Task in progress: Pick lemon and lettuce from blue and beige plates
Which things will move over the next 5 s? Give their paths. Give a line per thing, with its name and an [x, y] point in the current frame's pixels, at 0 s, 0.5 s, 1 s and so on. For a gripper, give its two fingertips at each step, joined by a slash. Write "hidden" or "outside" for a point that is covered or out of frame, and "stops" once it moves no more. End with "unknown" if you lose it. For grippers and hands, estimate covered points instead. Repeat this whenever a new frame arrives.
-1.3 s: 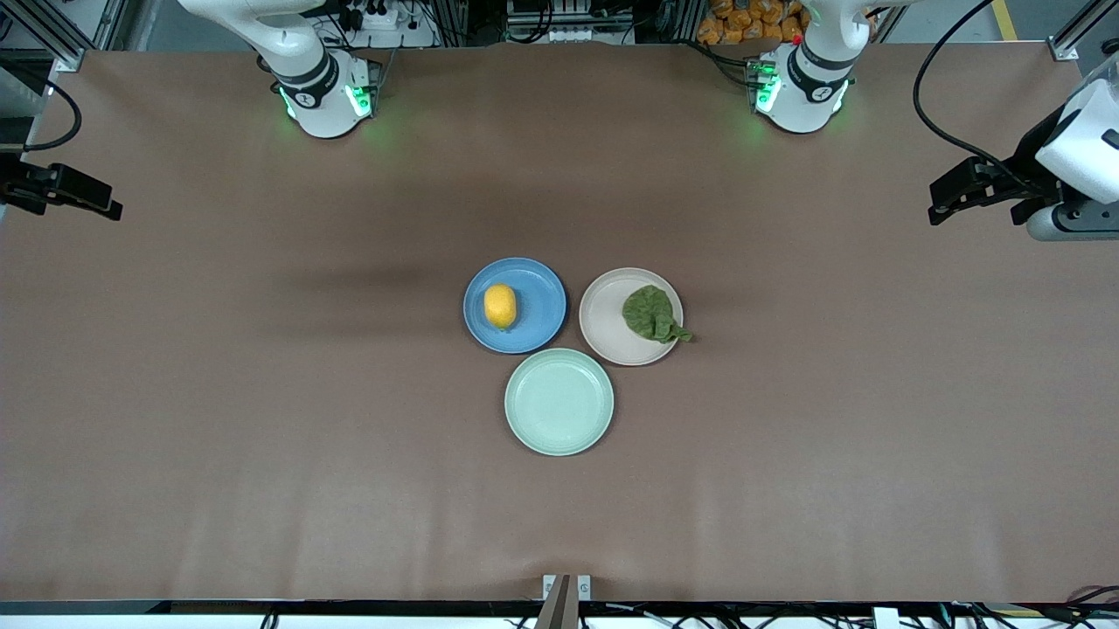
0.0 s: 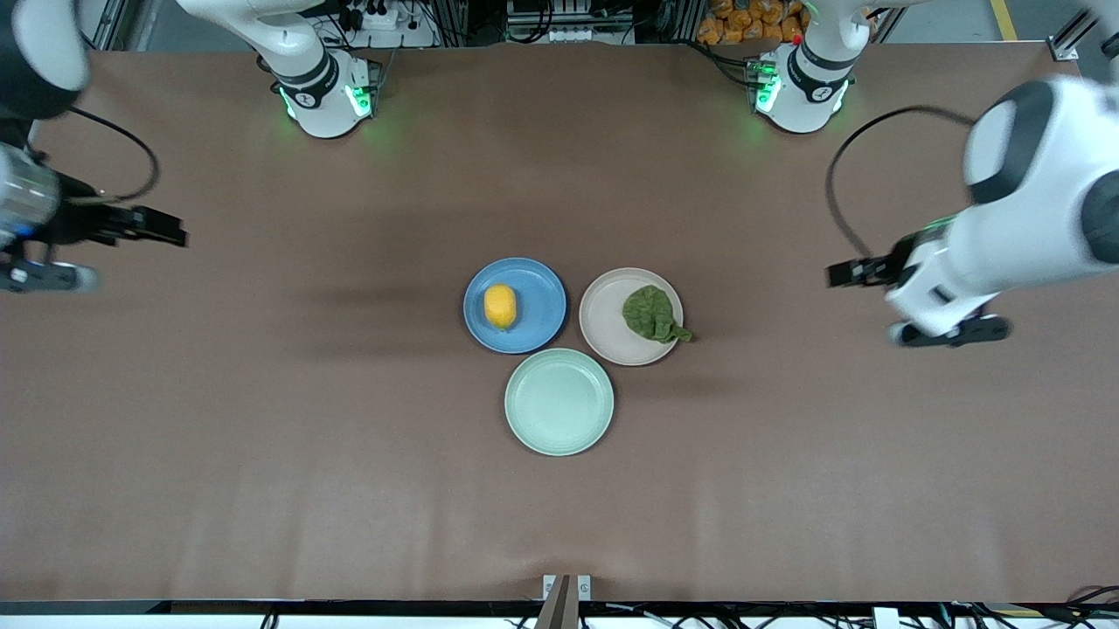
yellow lemon: [500, 306] [500, 306] [500, 306] [500, 306] [500, 306] [500, 306] [485, 310] [462, 316] [403, 325] [304, 333] [258, 341]
green lettuce leaf: [654, 314] [654, 314] [654, 314] [654, 314] [654, 314] [654, 314] [654, 317] [654, 321] [661, 323] [717, 331] [797, 343]
robot's left gripper: [832, 282]/[892, 276] [699, 321]/[749, 304] [650, 329]/[692, 308] [637, 333]/[678, 311] [630, 335]/[668, 313] [634, 333]/[667, 313] [641, 329]/[660, 317] [651, 327]/[652, 326] [658, 337]/[660, 336] [717, 339]/[718, 338] [808, 358]/[810, 357]
robot's right gripper: [121, 240]/[184, 241] [251, 296]/[307, 289] [391, 311]/[442, 309] [452, 317]/[500, 317] [473, 309]/[518, 310] [483, 308]/[527, 311] [491, 310]/[519, 312] [472, 314]/[502, 315] [391, 325]/[424, 326] [281, 340]/[316, 338] [243, 344]/[275, 341]

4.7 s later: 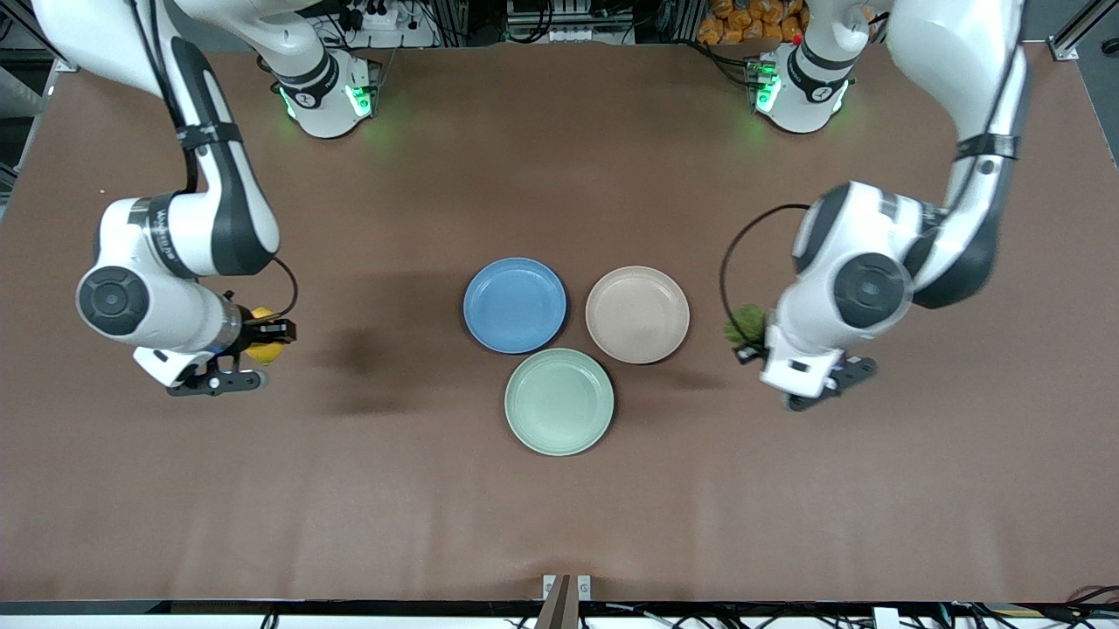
yellow lemon: [262, 335] [256, 344] [271, 347] [281, 352] stops
green lettuce leaf: [752, 335] [828, 348] [829, 356] [826, 364] stops
robot's left gripper: [760, 348]/[762, 348] [833, 360]/[835, 359] [824, 361]/[828, 359] [822, 372]/[852, 362] [857, 380]/[910, 366] [904, 353]/[965, 337] [931, 299]/[999, 282] [916, 279]/[981, 264] [911, 269]/[978, 257] [924, 269]/[993, 257] [931, 262]/[1002, 254]
robot's right gripper: [252, 341]/[286, 338] [245, 349]/[277, 346] [259, 351]/[288, 349] [273, 357]/[302, 355] [265, 361]/[309, 359] [239, 364]/[289, 361] [219, 349]/[272, 343] [177, 302]/[233, 296] [128, 249]/[188, 243] [85, 225]/[148, 220] [50, 215]/[119, 213]

